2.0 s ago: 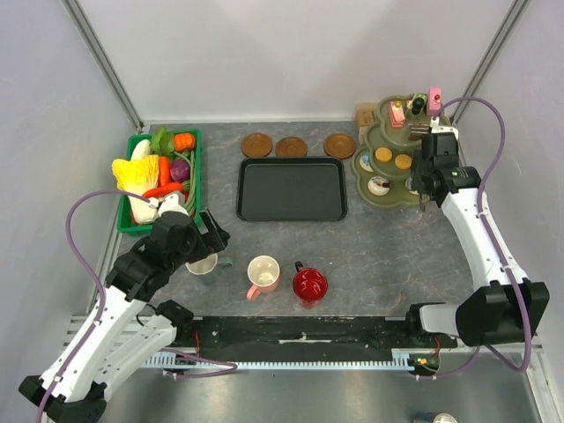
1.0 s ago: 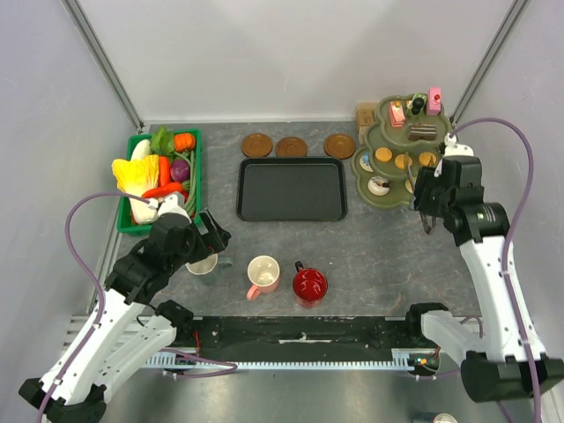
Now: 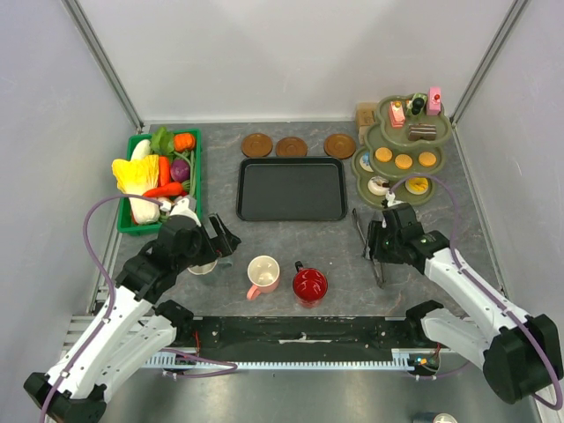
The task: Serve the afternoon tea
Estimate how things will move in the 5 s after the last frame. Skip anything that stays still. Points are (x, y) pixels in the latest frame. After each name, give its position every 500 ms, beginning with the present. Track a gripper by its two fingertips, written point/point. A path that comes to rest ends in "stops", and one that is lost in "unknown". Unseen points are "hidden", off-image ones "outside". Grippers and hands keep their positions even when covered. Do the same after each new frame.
pink mug: (263, 275) (263, 275) (263, 275) (263, 275) (263, 275) (263, 275) (263, 275) (265, 270) (265, 234) (268, 174) (260, 133)
robot's left gripper: (213, 249)/(239, 240) (213, 251)/(239, 242) (209, 251)/(235, 242) (208, 244)/(234, 235) (235, 258)/(259, 253) (239, 288)/(263, 288) (243, 291)/(266, 294) (259, 290)/(265, 292) (256, 268)/(260, 269) (258, 183)/(262, 183) (259, 143)/(262, 143)
robot's right gripper: (363, 255)/(379, 256) (359, 256)/(387, 261) (366, 217)/(395, 222) (346, 224)/(370, 214) (327, 238)/(345, 226) (329, 233)/(349, 222) (332, 232)/(353, 222) (335, 232)/(357, 222) (338, 230)/(361, 221) (349, 221)/(375, 216) (355, 216)/(383, 213)

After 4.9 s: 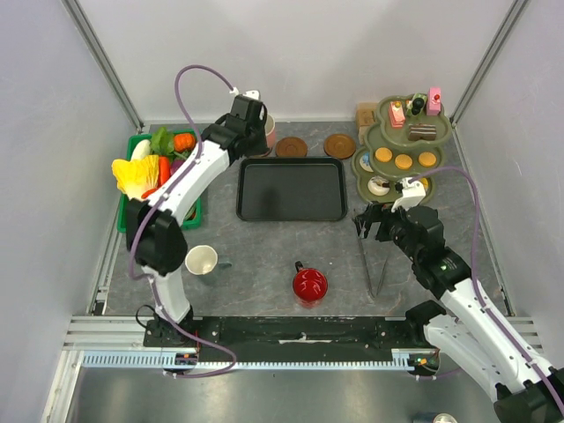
robot's left gripper: (261, 148)/(264, 147) (252, 144)/(255, 144) (257, 145)/(260, 145) (254, 141)/(265, 139) (238, 135)/(265, 129) (249, 223)/(280, 209) (239, 271)/(264, 250) (223, 272)/(239, 251) (218, 268)/(228, 254) (218, 266)/(221, 262) (228, 259)/(231, 255)

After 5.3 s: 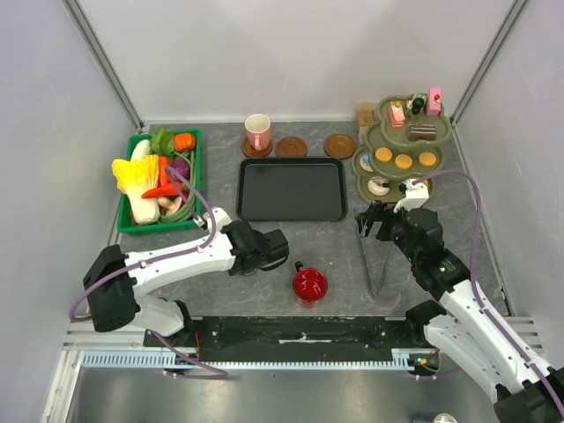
blue-grey mug: (246, 259) (265, 222) (283, 172) (297, 121) (293, 123) (293, 127) (293, 130) (292, 132) stops
robot's left gripper: (232, 256)/(236, 253) (243, 241)/(248, 239) (275, 183)/(280, 184) (291, 129)/(295, 129) (288, 126)/(292, 127) (290, 135)/(294, 135) (291, 137)/(295, 138) (287, 149)/(296, 150) (281, 138)/(300, 139) (278, 139)/(299, 140) (282, 152)/(300, 153)

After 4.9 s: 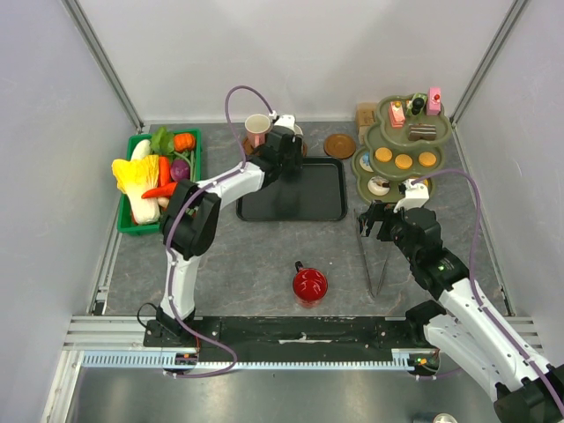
red mug: (309, 286) (309, 286) (309, 286) (309, 286) (309, 286) (309, 286) (309, 286) (309, 286) (308, 288) (303, 293) (300, 296)
robot's left gripper: (280, 156)/(299, 157) (280, 154)/(297, 154) (285, 149)/(292, 149) (285, 145)/(289, 146) (284, 136)/(293, 137) (279, 142)/(297, 144) (279, 139)/(302, 143) (260, 229)/(284, 233) (234, 261)/(257, 258) (230, 268)/(254, 263) (268, 264)/(285, 274)
robot's right gripper: (359, 215)/(387, 215) (359, 215)/(387, 215) (360, 214)/(389, 215) (361, 214)/(390, 215) (361, 214)/(390, 215) (361, 214)/(390, 215) (357, 219)/(384, 218) (336, 247)/(361, 242) (314, 268)/(338, 256) (288, 274)/(307, 257) (300, 236)/(324, 222)

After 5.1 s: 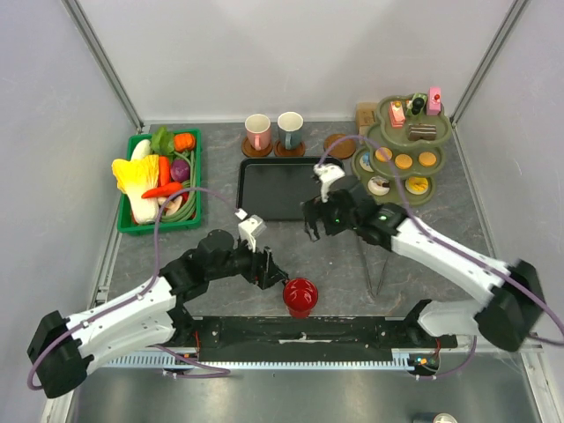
red mug: (300, 296) (300, 296) (300, 296) (300, 296) (300, 296) (300, 296) (307, 295) (317, 281) (332, 222) (343, 149) (339, 126)
robot's left gripper: (271, 260)/(287, 274) (306, 200)/(302, 236) (292, 252)/(277, 275) (293, 263)/(280, 281) (293, 270)/(284, 284) (290, 279)/(282, 290) (290, 287)/(288, 289) (299, 275)/(298, 277) (321, 214)/(322, 217) (337, 142)/(340, 144) (330, 144)/(333, 145)
robot's right gripper: (304, 230)/(330, 217) (331, 233)/(359, 219) (341, 234)/(370, 221) (348, 230)/(378, 217) (353, 230)/(384, 218) (357, 228)/(389, 216) (360, 225)/(392, 214) (366, 223)/(399, 212) (384, 218)/(419, 212) stops

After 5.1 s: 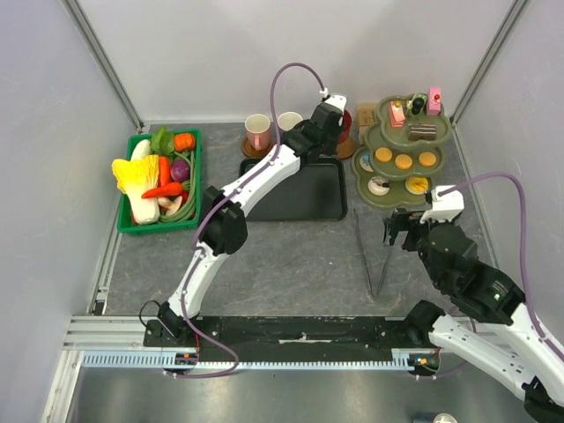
red mug: (338, 126) (322, 152) (308, 189) hidden hidden (299, 243) (299, 243) (301, 236) (305, 223) hidden (347, 129)
robot's left gripper: (330, 143)/(333, 144) (313, 169)/(316, 170) (295, 227)/(298, 227) (298, 254)/(301, 253) (295, 261)/(311, 258) (269, 254)/(300, 247) (223, 267)/(253, 255) (219, 271)/(248, 258) (216, 275)/(245, 263) (219, 269)/(247, 255) (221, 264)/(249, 251)
robot's right gripper: (384, 216)/(419, 214) (360, 210)/(393, 210) (355, 220)/(386, 219) (354, 228)/(384, 226) (355, 229)/(385, 227) (326, 249)/(353, 240) (289, 272)/(317, 263) (303, 263)/(307, 262) (315, 225)/(317, 224) (326, 152)/(328, 152) (342, 136)/(344, 136)

